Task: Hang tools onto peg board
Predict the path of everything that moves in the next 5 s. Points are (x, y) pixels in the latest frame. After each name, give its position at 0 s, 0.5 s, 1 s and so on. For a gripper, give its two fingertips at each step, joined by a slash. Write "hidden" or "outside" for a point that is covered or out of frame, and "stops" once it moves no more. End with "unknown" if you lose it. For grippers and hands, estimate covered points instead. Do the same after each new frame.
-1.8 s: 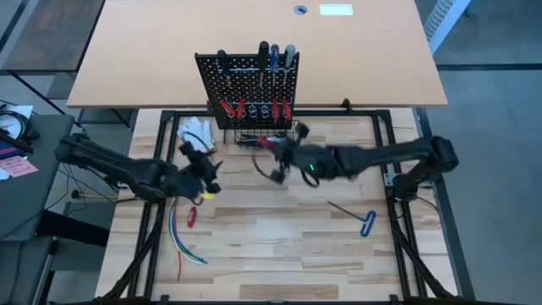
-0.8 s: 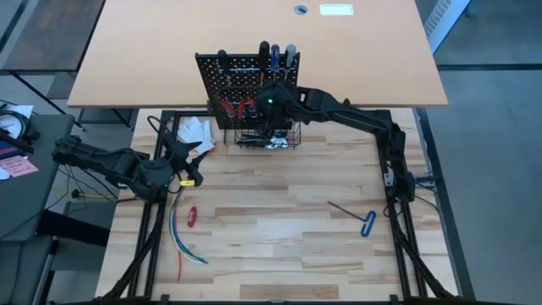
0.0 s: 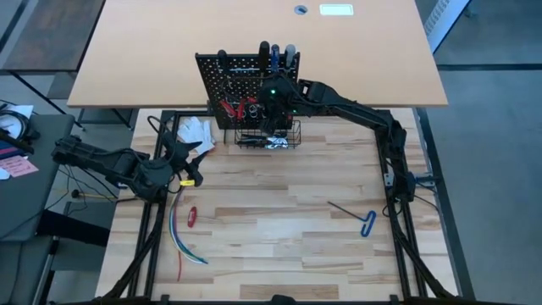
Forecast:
robot's right gripper: (263, 109)/(264, 107) (263, 107)/(264, 105) (264, 107)/(265, 105) (263, 109)/(265, 107) (262, 109)/(264, 106) (259, 107)/(261, 102) (259, 114)/(260, 108) (248, 191)/(246, 186) (212, 226)/(212, 219) (204, 217)/(204, 206) (216, 218)/(216, 213)

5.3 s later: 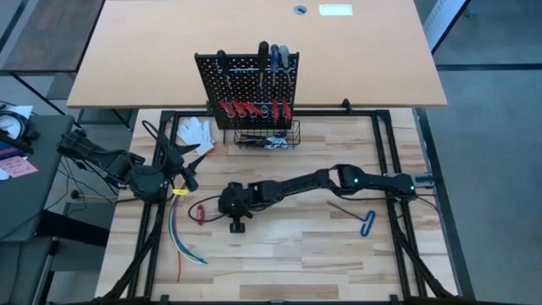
red T-handle hex key: (204, 214) (240, 211) (254, 208) (255, 205) (248, 201) (260, 206) (265, 218) (263, 226) (262, 233) (258, 230) (257, 224)
robot's left gripper: (201, 144)/(207, 153) (201, 146)/(207, 155) (201, 146)/(207, 155) (201, 146)/(207, 155) (206, 152)/(211, 161) (233, 178)/(233, 188) (238, 223)/(233, 234) (249, 207)/(247, 220) (259, 224)/(252, 240) (259, 221)/(254, 237) (258, 227)/(256, 232)
robot's right gripper: (234, 212)/(234, 211) (269, 207)/(269, 207) (275, 205)/(276, 201) (263, 211)/(264, 205) (249, 204)/(249, 204) (258, 207)/(258, 207) (264, 218)/(264, 218) (263, 228)/(263, 228) (263, 234)/(263, 234) (259, 229)/(259, 229) (260, 229)/(259, 228)

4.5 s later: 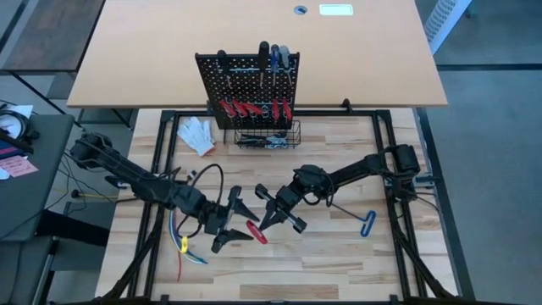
red T-handle hex key: (258, 230) (257, 224) (256, 217) (251, 207) (246, 196) (242, 191) (242, 191) (243, 189) (251, 161) (264, 116) (269, 101)
robot's left gripper: (259, 221)/(254, 237) (258, 227)/(256, 232) (255, 218)/(255, 221) (242, 198)/(242, 200) (240, 189)/(240, 192) (240, 189)/(240, 192) (240, 189)/(240, 192) (241, 188)/(240, 192) (228, 165)/(229, 170) stops
robot's right gripper: (259, 229)/(259, 229) (260, 229)/(259, 228) (256, 218)/(252, 214) (248, 182)/(248, 177) (268, 185)/(268, 179) (263, 191)/(264, 176) (245, 197)/(245, 184) (243, 193)/(243, 191) (256, 161)/(257, 158) (268, 103)/(270, 101) (270, 101)/(272, 100)

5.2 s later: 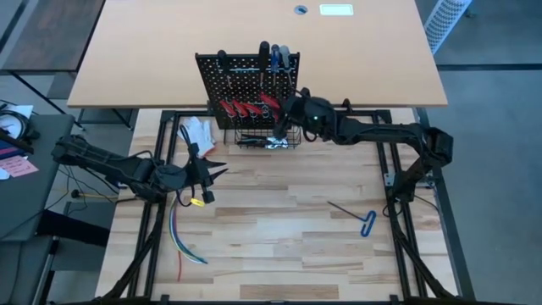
blue T-handle hex key: (360, 219) (360, 219) (360, 219) (360, 219) (360, 219) (360, 219) (360, 219) (354, 211) (338, 199) (325, 200) (311, 200)
robot's right gripper: (271, 106)/(272, 104) (271, 108)/(273, 104) (271, 108)/(274, 104) (264, 113)/(271, 103) (278, 154)/(279, 142) (330, 189)/(331, 180) (341, 211)/(342, 205) (332, 205)/(332, 205) (314, 210)/(314, 210) (262, 219)/(259, 216) (304, 208)/(304, 207)

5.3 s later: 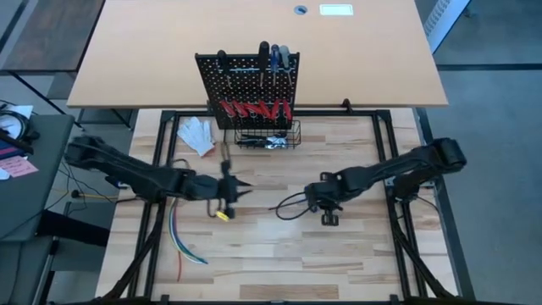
blue T-handle hex key: (303, 201) (292, 196) (285, 194) (282, 195) (282, 195) (280, 194) (272, 192) (267, 187) (263, 182) (272, 185) (282, 202)
robot's left gripper: (256, 187)/(257, 190) (261, 191)/(262, 194) (273, 202)/(274, 205) (281, 197)/(283, 201) (276, 192)/(279, 199) (275, 197)/(275, 197) (267, 187)/(267, 187) (259, 185)/(259, 185) (262, 188)/(263, 189) (269, 190)/(274, 198) (277, 199)/(280, 207)
robot's right gripper: (320, 205)/(320, 205) (284, 194)/(284, 194) (295, 191)/(295, 191) (297, 197)/(297, 197) (298, 206)/(298, 206) (297, 204)/(297, 204) (291, 201)/(293, 189) (272, 190)/(274, 179) (271, 187)/(271, 186) (283, 187)/(283, 186) (290, 204)/(290, 202)

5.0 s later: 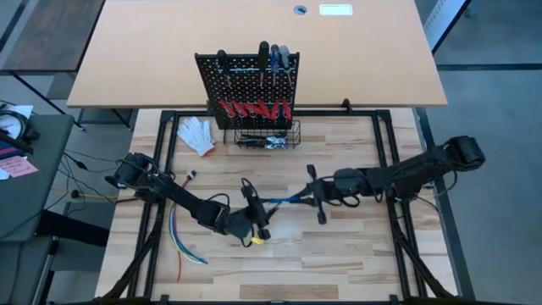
blue T-handle hex key: (282, 202) (282, 201) (276, 188) (251, 139) (247, 89) (243, 82) stops
robot's left gripper: (276, 199)/(279, 207) (278, 205)/(278, 206) (271, 199)/(271, 199) (261, 143)/(261, 143) (259, 114)/(259, 114) (254, 108)/(254, 108) (253, 108)/(253, 108) (251, 107)/(253, 109) (251, 105)/(254, 108) (243, 110)/(246, 113) (223, 127)/(225, 130)
robot's right gripper: (290, 203)/(290, 202) (291, 203)/(291, 202) (299, 190)/(299, 182) (296, 199)/(297, 189) (297, 207)/(298, 197) (297, 207)/(298, 198) (297, 207)/(298, 197) (296, 207)/(297, 197) (297, 207)/(297, 197) (297, 208)/(298, 198) (313, 194)/(315, 185)

